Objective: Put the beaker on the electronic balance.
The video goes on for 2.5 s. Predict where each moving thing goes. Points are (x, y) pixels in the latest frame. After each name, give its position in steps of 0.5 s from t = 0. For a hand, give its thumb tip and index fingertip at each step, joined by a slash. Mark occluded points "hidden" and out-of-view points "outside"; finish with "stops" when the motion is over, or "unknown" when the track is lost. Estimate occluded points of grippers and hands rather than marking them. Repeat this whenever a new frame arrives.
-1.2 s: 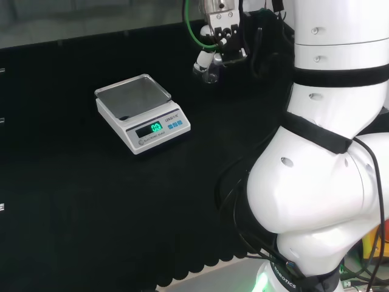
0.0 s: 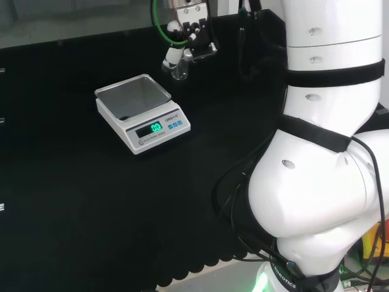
clear glass beaker: (180, 64) (160, 70) (143, 76) (136, 86) stops
robot hand: (187, 60)/(167, 69) (169, 64)/(148, 74) (153, 70)/(131, 80) (146, 78)/(122, 90) (142, 74)/(109, 91) (139, 52)/(99, 71)

